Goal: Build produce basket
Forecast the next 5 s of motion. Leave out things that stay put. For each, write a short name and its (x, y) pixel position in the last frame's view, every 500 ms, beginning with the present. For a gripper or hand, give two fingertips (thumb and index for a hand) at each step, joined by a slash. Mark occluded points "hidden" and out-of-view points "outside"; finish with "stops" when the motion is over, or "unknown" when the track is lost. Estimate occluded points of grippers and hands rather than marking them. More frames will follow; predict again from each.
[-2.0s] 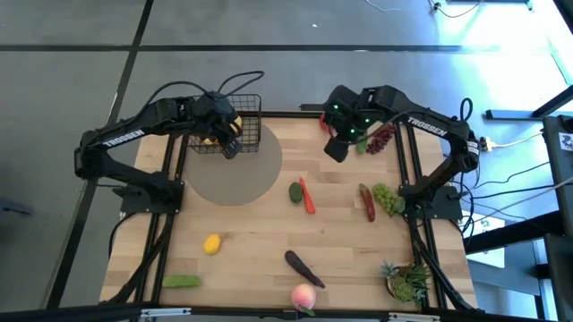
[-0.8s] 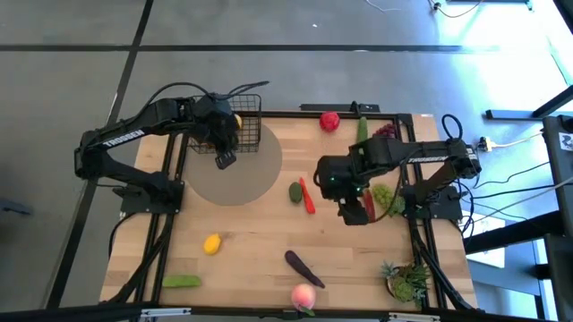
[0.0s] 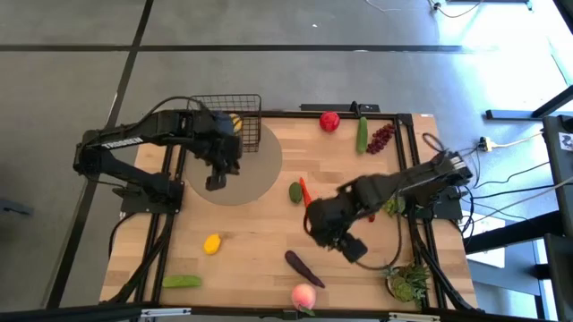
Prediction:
robot's left gripper: (240, 170)/(240, 174) (238, 186)/(237, 191) (237, 186)/(237, 191) (237, 177)/(238, 181) (237, 168)/(238, 173) (238, 145)/(241, 149) (243, 124)/(246, 127) (252, 115)/(254, 119) stops
robot's right gripper: (328, 251)/(319, 239) (320, 272)/(310, 262) (319, 253)/(313, 241) (314, 208)/(317, 197) (315, 168)/(323, 161) (318, 126)/(327, 122) (318, 112)/(328, 112) (318, 109)/(328, 109) stops

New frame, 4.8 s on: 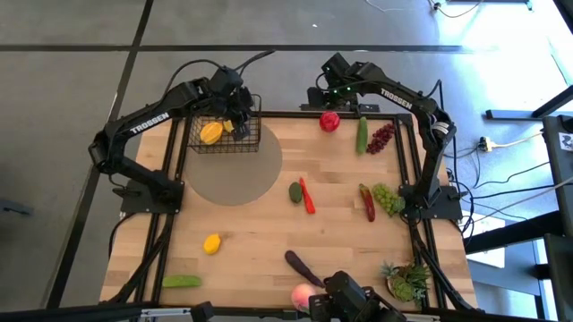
red pomegranate: (329, 122) (329, 122) (329, 122) (329, 122) (322, 120) (318, 121) (314, 122) (313, 122) (310, 121) (303, 120) (299, 120)
hand on the right: outside (319, 318)/(311, 309) (317, 304)/(306, 299) (319, 302)/(308, 296) (315, 305)/(305, 298) (309, 312)/(302, 305) (303, 319)/(299, 312) (302, 318)/(296, 309) (298, 313)/(293, 304) (294, 311)/(286, 303) (289, 317)/(281, 311)
robot's right gripper: (316, 107)/(326, 108) (317, 102)/(327, 107) (322, 102)/(335, 112) (324, 110)/(337, 120) (321, 113)/(333, 122) (311, 115)/(325, 119) (309, 115)/(322, 121) (308, 117)/(321, 125) (305, 118)/(317, 129) (301, 113)/(311, 126) (297, 115)/(308, 126)

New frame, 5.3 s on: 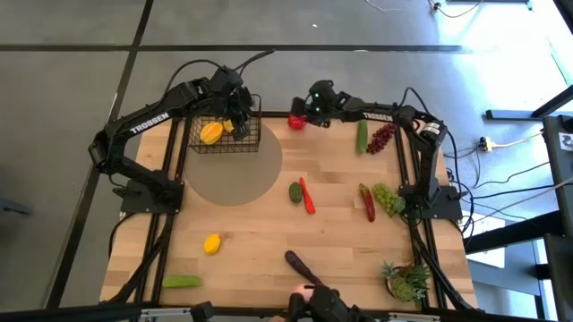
red pomegranate: (297, 120) (298, 120) (295, 119) (297, 120) (287, 120) (272, 121) stops
hand on the right: (286, 320)/(278, 317) outside outside outside (313, 286)/(319, 269) (303, 284)/(308, 270) (291, 280)/(294, 270) outside outside outside outside
robot's right gripper: (289, 113)/(302, 119) (295, 109)/(309, 103) (294, 117)/(304, 106) (298, 126)/(302, 112) (296, 128)/(296, 113) (288, 125)/(287, 109) (273, 124)/(271, 108) (270, 121)/(271, 105) (270, 120)/(274, 106) (269, 121)/(274, 108) (270, 124)/(274, 111)

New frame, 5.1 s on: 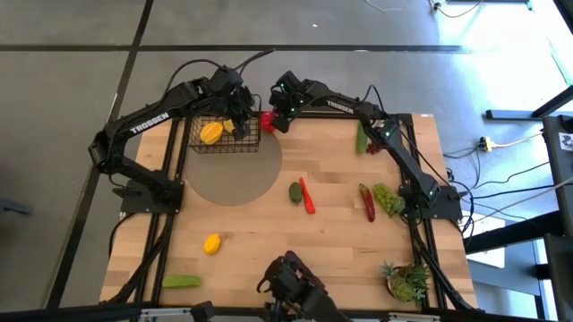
red pomegranate: (269, 122) (269, 123) (268, 124) (267, 124) (267, 124) (269, 125) (271, 124) (271, 121) (271, 118) (275, 123) (280, 127)
hand on the right: outside outside outside outside outside outside outside outside (330, 311)/(337, 299) (315, 309)/(319, 299) (316, 311)/(320, 302)
robot's right gripper: (270, 125)/(275, 112) (269, 126)/(273, 113) (272, 128)/(275, 117) (270, 129)/(275, 119) (271, 127)/(274, 120) (275, 128)/(279, 121) (291, 136)/(292, 134) (305, 132)/(306, 131) (310, 128)/(312, 122) (294, 127)/(296, 121) (290, 126)/(290, 120)

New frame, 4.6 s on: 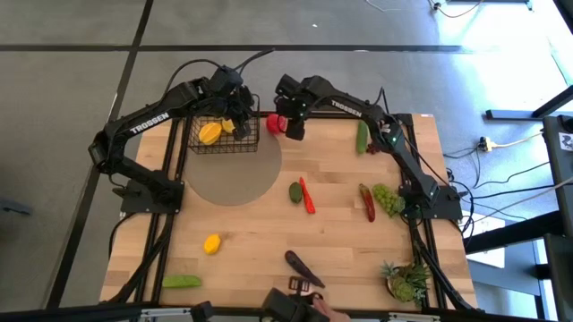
red pomegranate: (276, 123) (282, 128) (287, 132) stops
hand on the right: (312, 309)/(315, 299) (317, 312)/(321, 302) (323, 315)/(327, 306) (327, 317)/(330, 308) outside outside outside outside outside outside (261, 307)/(252, 307)
robot's left gripper: (250, 112)/(252, 116) (249, 113)/(251, 117) (251, 114)/(253, 118) (263, 115)/(264, 119) stops
robot's right gripper: (291, 127)/(292, 121) (291, 128)/(291, 121) (296, 124)/(296, 117) (301, 129)/(301, 123) (301, 127)/(302, 122) (295, 123)/(298, 119) (291, 113)/(298, 112) (283, 109)/(299, 114) (283, 119)/(297, 131) stops

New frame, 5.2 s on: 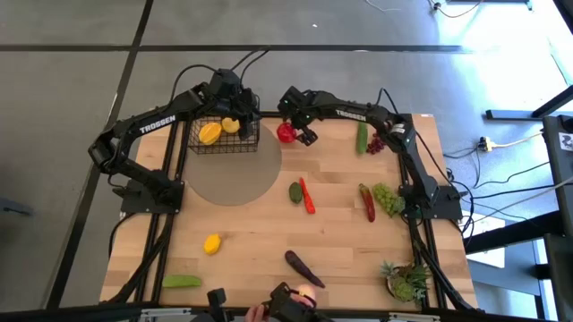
hand on the right: (261, 307)/(252, 307) (260, 307)/(251, 308) (259, 310)/(251, 310) (260, 316)/(253, 314) (261, 318)/(253, 317) outside outside outside outside outside outside
robot's right gripper: (284, 123)/(295, 138) (283, 124)/(294, 139) (281, 124)/(291, 136) (279, 126)/(290, 135) (277, 128)/(288, 136) (278, 125)/(290, 130) (279, 127)/(292, 131) (279, 127)/(291, 131) (279, 127)/(290, 131) (279, 126)/(290, 128) (280, 126)/(291, 125)

